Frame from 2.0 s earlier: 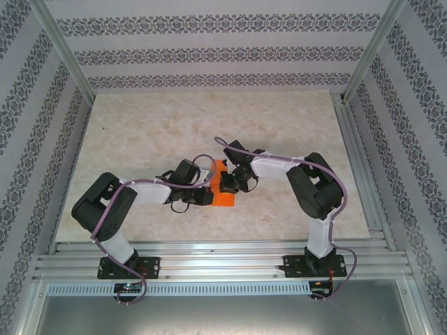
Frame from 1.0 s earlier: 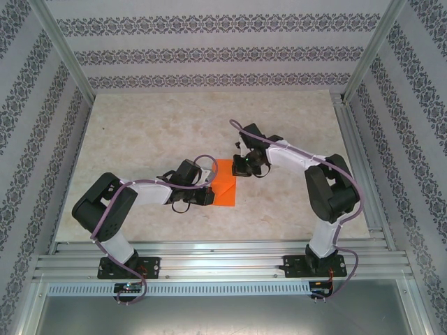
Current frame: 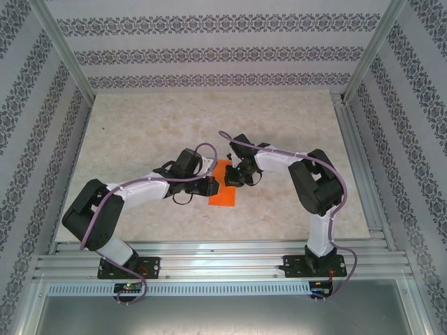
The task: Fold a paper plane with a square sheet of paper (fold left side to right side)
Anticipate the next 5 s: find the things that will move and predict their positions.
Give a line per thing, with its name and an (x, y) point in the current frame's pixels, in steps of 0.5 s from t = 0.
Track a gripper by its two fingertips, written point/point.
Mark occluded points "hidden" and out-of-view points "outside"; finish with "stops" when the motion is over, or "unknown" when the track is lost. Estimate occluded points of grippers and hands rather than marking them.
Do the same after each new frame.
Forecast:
robot's left gripper: (218, 190)/(219, 191) (223, 198)/(223, 198) (217, 203)/(217, 203) (208, 209)/(209, 209) (203, 185)/(209, 184) (213, 181)/(219, 180) (217, 182)/(217, 182) (219, 176)/(219, 176) (219, 175)/(219, 175) (214, 177)/(218, 176) (198, 174)/(210, 173)
robot's right gripper: (228, 186)/(228, 186) (228, 186)/(228, 186) (228, 186)/(228, 186) (228, 186)/(228, 186) (228, 165)/(233, 166) (247, 181)/(255, 182) (248, 179)/(257, 181) (238, 176)/(244, 181) (227, 177)/(232, 182) (227, 175)/(230, 178) (229, 177)/(229, 177)

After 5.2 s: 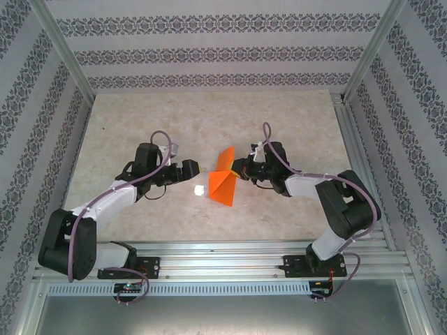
orange paper: (223, 178) (216, 152) (216, 147) (219, 145) (228, 142) (233, 147) (234, 149) (235, 149) (239, 147) (237, 149) (228, 160)
robot's left gripper: (186, 175)/(201, 170) (196, 161)/(201, 154) (207, 165)/(210, 160) (210, 163)/(210, 163) (216, 161)/(217, 162) (215, 160)/(216, 160) (217, 161)/(217, 161) (217, 161)/(217, 161) (205, 159)/(220, 183) (176, 150)/(194, 155) (197, 156)/(204, 162)
robot's right gripper: (228, 169)/(228, 169) (225, 145)/(225, 145) (226, 140)/(226, 140) (227, 143)/(228, 144) (260, 132)/(268, 142) (256, 141)/(263, 156) (247, 138)/(252, 149) (248, 144)/(249, 146) (261, 136)/(261, 136) (247, 142)/(247, 142) (234, 158)/(234, 158)

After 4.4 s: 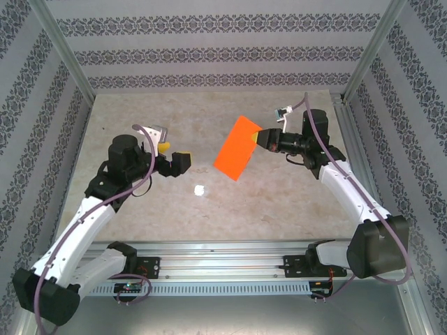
orange paper: (238, 147) (230, 158) (222, 169) (219, 172) (229, 176) (223, 176) (220, 179) stops
robot's left gripper: (171, 147)/(191, 155) (195, 154)/(204, 160) (208, 159)/(211, 166) (213, 164)/(213, 164) (226, 167)/(226, 167) (218, 166)/(219, 166) (211, 172)/(213, 171) (212, 174)/(212, 174) stops
robot's right gripper: (251, 138)/(251, 138) (236, 157)/(236, 157) (229, 161)/(229, 161) (233, 157)/(234, 155) (261, 157)/(278, 150) (242, 180)/(255, 169) (215, 208)/(225, 194) (207, 214)/(216, 198) (210, 214)/(217, 197) (213, 205)/(214, 201) (216, 197)/(216, 197)

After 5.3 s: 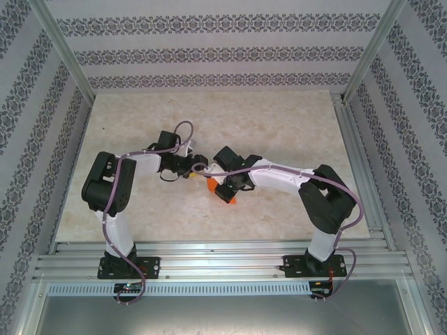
robot's left gripper: (202, 173)/(210, 168) (202, 163)/(205, 162) (218, 168)/(219, 167) (218, 170)/(219, 170) (218, 171)/(219, 170) (218, 171)/(219, 170) (218, 171)/(219, 170) (218, 171)/(219, 170) (218, 171)/(219, 170) (217, 171)/(220, 170) (206, 161)/(208, 160)
robot's right gripper: (219, 195)/(219, 195) (218, 194)/(218, 194) (218, 194)/(218, 194) (224, 189)/(224, 189) (229, 186)/(229, 186) stops

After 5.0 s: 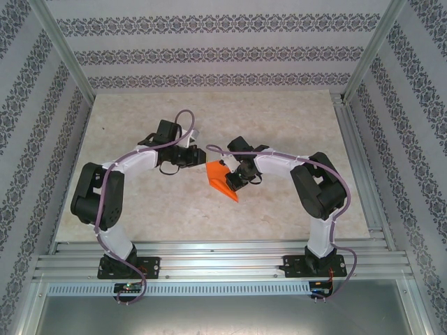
robot's left gripper: (206, 162)/(208, 161) (220, 177)/(222, 176) (221, 181)/(223, 181) (219, 185)/(221, 184) stops
robot's right gripper: (231, 187)/(231, 187) (230, 187)/(230, 187) (230, 187)/(230, 187) (230, 187)/(230, 187) (237, 181)/(241, 180) (225, 185)/(225, 185) (221, 194)/(221, 194) (225, 196)/(225, 196) (235, 196)/(235, 196) (229, 194)/(229, 194) (229, 197)/(229, 197)

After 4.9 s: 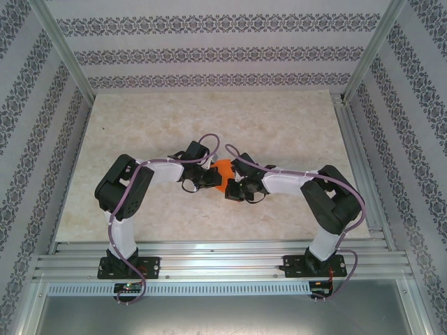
robot's left gripper: (220, 185)/(221, 185) (220, 185)/(221, 184) (221, 185)/(221, 184) (221, 184)/(221, 184) (222, 184)/(222, 184) (222, 184)/(222, 184) (220, 183)/(224, 182) (229, 178)/(230, 178) (232, 190)/(232, 190) (235, 192)/(235, 192) (228, 189)/(228, 189)
robot's right gripper: (227, 197)/(227, 197) (232, 197)/(232, 197) (230, 194)/(230, 194) (235, 195)/(235, 195) (244, 196)/(244, 196) (239, 188)/(239, 188) (238, 195)/(238, 195) stops

